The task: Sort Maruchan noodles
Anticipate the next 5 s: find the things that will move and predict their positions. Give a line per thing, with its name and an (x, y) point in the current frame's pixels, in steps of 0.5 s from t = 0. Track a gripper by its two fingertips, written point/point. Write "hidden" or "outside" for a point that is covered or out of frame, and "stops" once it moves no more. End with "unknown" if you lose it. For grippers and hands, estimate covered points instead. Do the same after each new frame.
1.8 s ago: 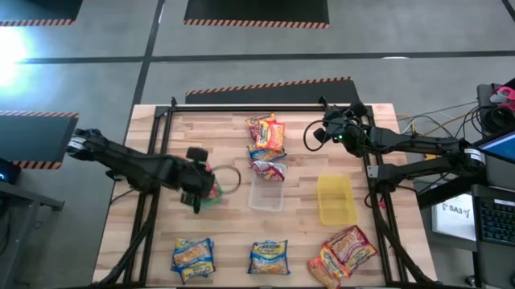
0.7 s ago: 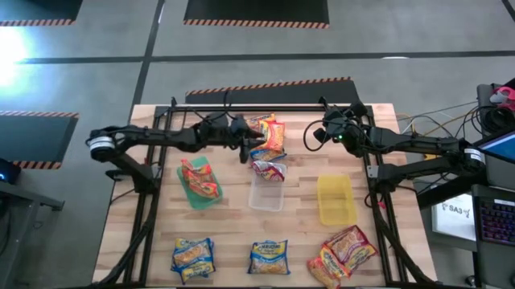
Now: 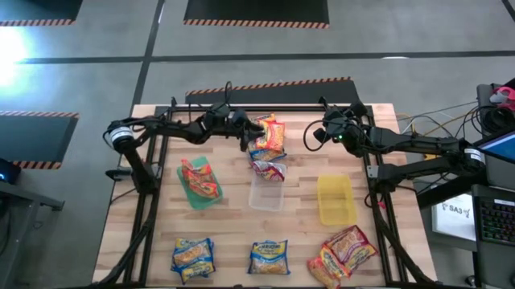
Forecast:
robot's left gripper: (264, 130)/(265, 134) (260, 132)/(261, 136) (261, 131)/(261, 135) (258, 134)/(258, 138) (255, 134)/(257, 136) (255, 133)/(256, 134) (253, 133)/(255, 134) (254, 132)/(257, 132) (252, 134)/(255, 134) stops
robot's right gripper: (327, 110)/(334, 106) (328, 110)/(334, 105) (315, 116)/(321, 112) (308, 120)/(313, 117) (293, 133)/(298, 130) (287, 133)/(291, 131) (288, 133)/(292, 132) (279, 133)/(282, 133) (276, 129)/(279, 129) stops

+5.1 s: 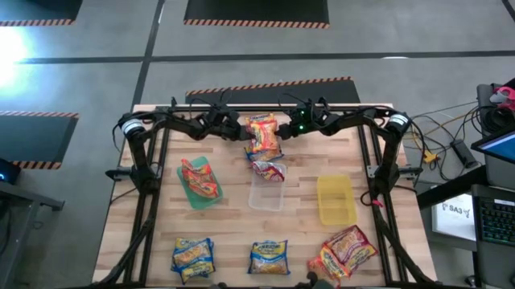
orange noodle packet: (265, 135) (265, 136) (266, 137) (266, 138) (266, 139) (264, 139) (263, 138) (262, 138) (260, 135) (252, 131) (231, 144)
robot's left gripper: (251, 138)/(255, 138) (258, 136)/(261, 136) (256, 140)/(259, 140) (253, 142)/(256, 142) (251, 144)/(255, 144) (254, 141)/(259, 140) (258, 139)/(262, 139) (259, 140)/(260, 140) (257, 132)/(257, 132) (251, 126)/(251, 126) (231, 141)/(231, 141)
robot's right gripper: (275, 131)/(278, 131) (273, 134)/(276, 133) (273, 134)/(276, 133) (273, 135)/(276, 133) (273, 136)/(275, 135) (270, 138)/(272, 137) (268, 138)/(271, 137) (272, 142)/(274, 141) (280, 136)/(282, 135) (287, 130)/(290, 128) (287, 129)/(290, 127)

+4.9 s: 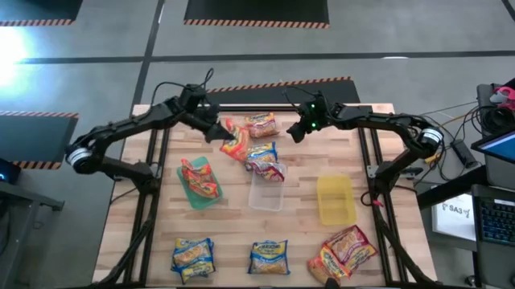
orange noodle packet: (236, 140) (214, 163) (202, 179) (201, 183) (204, 184) (204, 184) (206, 184) (205, 186) stops
robot's left gripper: (234, 138)/(234, 138) (214, 161)/(214, 161) (198, 180)/(198, 180) (199, 184)/(199, 184) (200, 184)/(200, 184) (199, 186)/(199, 186) (201, 187)/(201, 187) (199, 188)/(200, 193) (200, 186)/(202, 191) (197, 181)/(201, 187) (193, 170)/(201, 182)

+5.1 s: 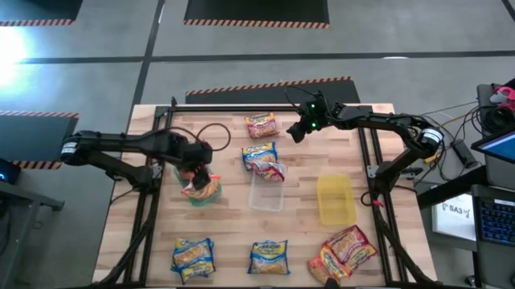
blue noodle packet: (260, 156) (260, 156) (260, 156) (260, 156) (261, 156) (262, 157) (263, 156) (264, 153) (262, 149) (262, 143) (262, 141)
robot's left gripper: (198, 163)/(206, 175) (225, 143)/(232, 156) (244, 141)/(249, 152) (240, 140)/(247, 148) (242, 146)/(249, 152) (246, 150)/(253, 155) (248, 152)/(253, 155) (250, 152)/(250, 152) (251, 144)/(251, 144) (253, 136)/(253, 136) (254, 135)/(254, 135)

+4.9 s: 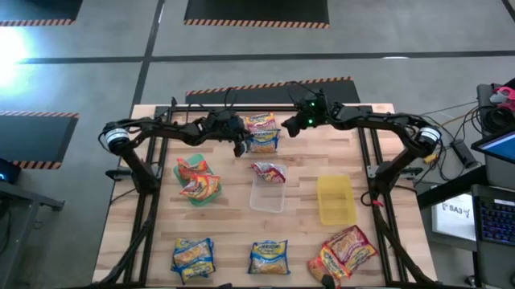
blue noodle packet: (262, 141) (262, 141) (263, 143) (264, 145) (264, 146) (263, 148) (263, 149) (263, 149) (268, 145) (291, 143) (312, 154)
robot's left gripper: (254, 135)/(254, 135) (254, 135)/(254, 135) (255, 140)/(255, 140) (256, 139)/(256, 139) (257, 138)/(257, 138) (259, 137)/(259, 137) (259, 139)/(259, 139) (259, 136)/(259, 140) (262, 126)/(264, 136) (262, 120)/(264, 128) (260, 122)/(262, 130)
robot's right gripper: (282, 122)/(285, 120) (280, 121)/(283, 120) (280, 130)/(282, 126) (277, 140)/(279, 133) (275, 146)/(276, 138) (271, 146)/(272, 139) (270, 147)/(270, 145) (270, 146)/(270, 145) (274, 142)/(274, 141) (295, 134)/(296, 133) (322, 154)/(322, 153)

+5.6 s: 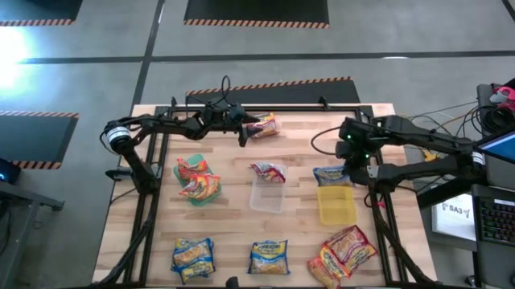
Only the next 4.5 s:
robot's left gripper: (260, 122)/(262, 129) (260, 121)/(263, 129) (260, 121)/(263, 129) (260, 121)/(263, 129) (255, 117)/(259, 124) (244, 128)/(250, 133) (240, 129)/(247, 132) (246, 130)/(252, 131) (246, 128)/(252, 127) (251, 131)/(257, 130)
robot's right gripper: (342, 172)/(341, 171) (337, 177)/(337, 176) (336, 178)/(336, 177) (332, 176)/(334, 170) (323, 159)/(327, 154) (299, 140)/(303, 137) (286, 129)/(290, 128) (282, 126)/(286, 125) (278, 120)/(282, 120) (274, 119)/(279, 119)

